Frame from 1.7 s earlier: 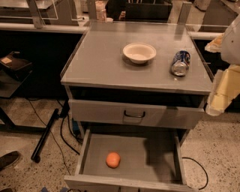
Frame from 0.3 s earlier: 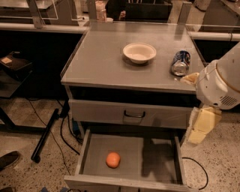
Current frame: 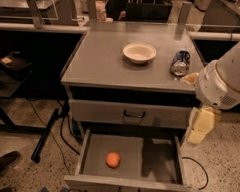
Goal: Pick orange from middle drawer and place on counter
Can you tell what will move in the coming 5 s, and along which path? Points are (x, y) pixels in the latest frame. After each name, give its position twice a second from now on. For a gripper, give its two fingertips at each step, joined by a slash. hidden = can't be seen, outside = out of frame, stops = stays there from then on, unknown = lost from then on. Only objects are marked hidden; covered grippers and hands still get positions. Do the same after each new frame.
robot gripper: (190, 144)/(181, 80) (176, 151)/(171, 94) (166, 156)/(163, 103) (159, 159)/(157, 109) (156, 161)/(156, 114) (152, 166)/(154, 121) (145, 176)/(147, 134) (140, 179)/(143, 139) (136, 180)/(140, 141) (129, 176)/(135, 139) (127, 174)/(133, 138)

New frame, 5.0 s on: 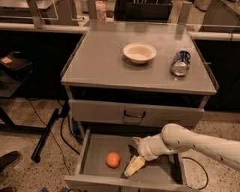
robot gripper: (127, 174)/(133, 138) (121, 179)/(128, 142) (110, 179)/(118, 144) (109, 178)/(117, 143) (108, 176)/(117, 142) (108, 174)/(117, 141) (108, 171)/(117, 140) (107, 171)/(116, 141) (106, 172)/(115, 144) (105, 170)/(112, 148) (105, 166)/(110, 151)

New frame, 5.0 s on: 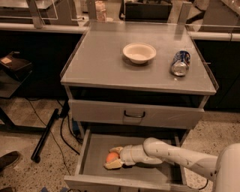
orange: (113, 160) (113, 160) (114, 161) (112, 160) (110, 159) (109, 157) (105, 150) (100, 138) (96, 130) (94, 123) (89, 109)
robot gripper: (105, 166)/(110, 151) (106, 165)/(110, 152) (106, 166)/(110, 152) (103, 166)/(109, 151) (101, 165)/(107, 148) (99, 163)/(105, 146) (95, 157)/(101, 138) (88, 146)/(95, 125) (84, 137)/(92, 117) (81, 130)/(90, 110) (76, 117)/(86, 96)

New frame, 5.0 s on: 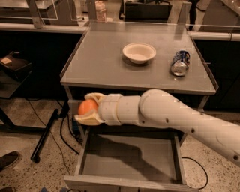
orange: (89, 109) (86, 99) (83, 89) (82, 79) (82, 73) (83, 66) (87, 56) (93, 49) (96, 52) (95, 55) (94, 59)
robot gripper: (76, 117)/(86, 96) (73, 106)/(83, 86) (71, 95)/(81, 76) (69, 85)/(79, 67) (70, 78)/(80, 60) (71, 71)/(80, 54) (76, 61)/(85, 45) (81, 53)/(90, 38) (85, 55)/(93, 41) (85, 59)/(92, 45) (84, 62)/(91, 49)

